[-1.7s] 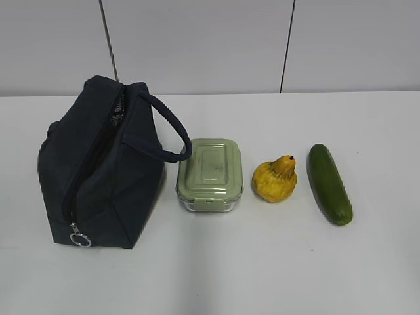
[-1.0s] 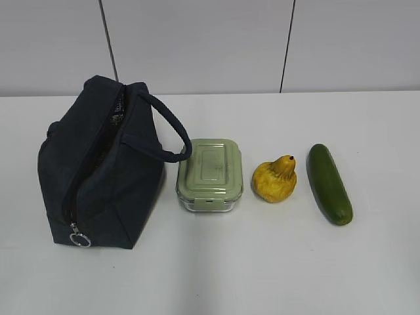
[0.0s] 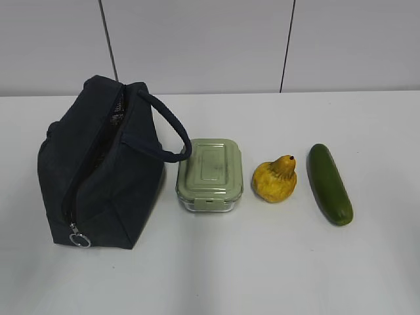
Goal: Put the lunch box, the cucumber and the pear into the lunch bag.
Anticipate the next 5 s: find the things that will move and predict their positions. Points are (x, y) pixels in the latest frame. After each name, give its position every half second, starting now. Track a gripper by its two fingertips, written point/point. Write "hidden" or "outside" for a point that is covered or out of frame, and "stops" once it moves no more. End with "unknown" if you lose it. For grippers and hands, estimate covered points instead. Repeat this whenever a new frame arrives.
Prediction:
green cucumber: (330, 184) (330, 184) (330, 184) (330, 184) (330, 184) (329, 185) (325, 178) (286, 112) (151, 38) (93, 71) (112, 111)
robot's left gripper: outside (27, 138)/(56, 143) (36, 155)/(64, 161) (74, 165)/(74, 165) (73, 163)/(73, 163) stops
robot's right gripper: outside outside (387, 132)/(412, 130) (358, 141)/(381, 140) (325, 140)/(347, 135) (305, 166)/(338, 162) (305, 191)/(335, 188) (298, 112)/(322, 109) (80, 6)/(110, 16) (72, 89)/(97, 88) (89, 116)/(118, 109)

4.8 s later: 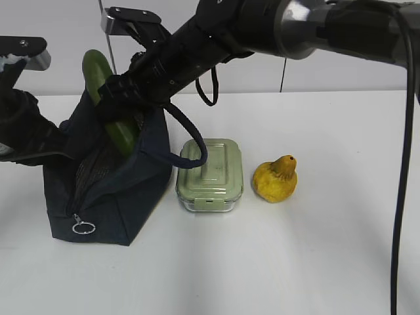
green cucumber: (110, 104) (114, 117) (119, 131) (120, 136) (119, 136) (118, 136) (118, 136) hidden hidden hidden hidden
yellow pear: (274, 180) (274, 180) (274, 180) (275, 178) (275, 174) (270, 167) (123, 59) (106, 99) hidden hidden hidden
robot's right gripper: (96, 118)/(118, 113) (82, 88)/(118, 83) (242, 70)/(272, 66) (281, 160)/(310, 150) (261, 170)/(288, 162) (274, 163)/(283, 160) (135, 27)/(144, 26) (110, 106)/(118, 104) (111, 122)/(129, 115) (195, 90)/(214, 90) (244, 159)/(262, 171)

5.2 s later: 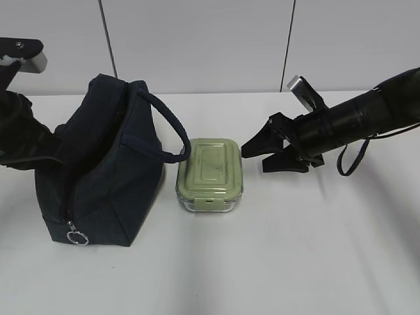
dark blue lunch bag: (104, 162) (104, 162) (104, 162) (104, 162) (104, 162) (105, 167) (110, 177) (116, 176) (121, 172) (127, 167) (118, 151)
green-lidded lunch box: (209, 175) (209, 175) (208, 175) (202, 132) (154, 49) (90, 76) (122, 115) (131, 125) (122, 126) (149, 140) (149, 141)
robot's left gripper: (66, 165)/(66, 165) (66, 166)/(66, 166) (66, 166)/(66, 166) (66, 166)/(66, 166) (65, 166)/(65, 166) (64, 167)/(64, 167) (64, 168)/(64, 168) (65, 164)/(65, 164) (77, 144)/(77, 144) (76, 125)/(76, 125) (67, 120)/(67, 120)
robot's right gripper: (239, 156)/(257, 168) (226, 158)/(243, 170) (214, 173)/(230, 184) (228, 154)/(238, 161) (147, 18)/(162, 28) (92, 70)/(112, 73) (142, 129)/(158, 123) (142, 120)/(157, 113) (132, 121)/(147, 114) (161, 139)/(176, 130) (156, 142)/(172, 134)

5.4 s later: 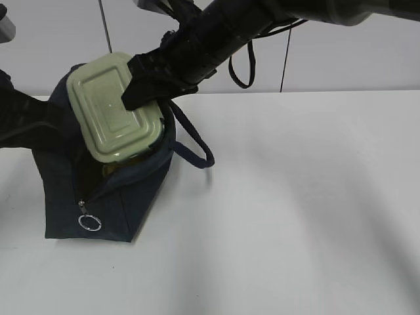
dark blue lunch bag: (111, 156) (108, 161) (104, 163) (104, 163) (104, 162) (134, 150) (173, 138) (177, 144) stops
green-lidded lunch box: (115, 108) (115, 141) (127, 161) (126, 161) (125, 161) (145, 148) (170, 147) (175, 151) stops
robot's left gripper: (62, 142)/(62, 142) (61, 145)/(61, 145) (61, 145)/(61, 145) (60, 145)/(60, 145) (59, 144)/(59, 144) (90, 153)/(90, 153) (128, 131)/(128, 131) (118, 127)/(137, 130) (92, 91)/(114, 96) (72, 102)/(94, 108) (72, 105)/(93, 111)
robot's right gripper: (124, 105)/(143, 103) (117, 140)/(135, 137) (125, 77)/(152, 78) (156, 119)/(180, 118) (167, 140)/(172, 139) (195, 96)/(196, 96) (224, 93)/(225, 93) (217, 94)/(234, 91) (245, 61)/(258, 58) (266, 122)/(279, 117) (233, 183)/(245, 173)

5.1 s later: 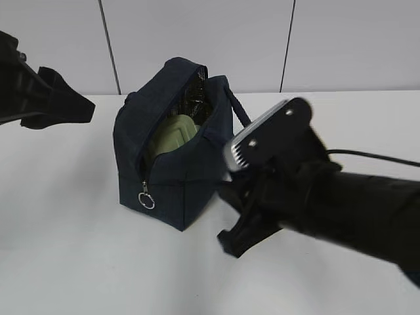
robot's left gripper: (72, 105)/(93, 111) (73, 104)/(93, 110) (73, 103)/(93, 108) (73, 103)/(93, 108) (73, 103)/(93, 108) (73, 103)/(93, 108) (73, 103)/(93, 108) (71, 105)/(91, 111) (72, 153)/(88, 162) (116, 181)/(129, 195) (118, 222)/(130, 232)
robot's right gripper: (216, 197)/(228, 186) (159, 216)/(179, 201) (143, 226)/(161, 210) (137, 219)/(153, 206) (137, 224)/(150, 212) (137, 220)/(144, 214) (146, 225)/(147, 225) (145, 179)/(145, 179) (145, 147)/(145, 147) stops

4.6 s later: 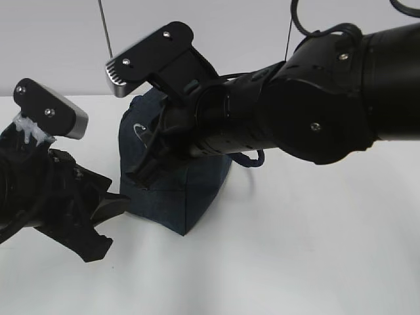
robot's left gripper: (118, 189)/(132, 203) (113, 231)/(124, 240) (43, 250)/(57, 256) (95, 158)/(111, 167) (112, 128)/(127, 138) (104, 164)/(118, 174) (117, 174)/(128, 179) (135, 209)/(145, 217) (126, 190)/(137, 205) (123, 169)/(146, 188) (146, 156)/(162, 171)

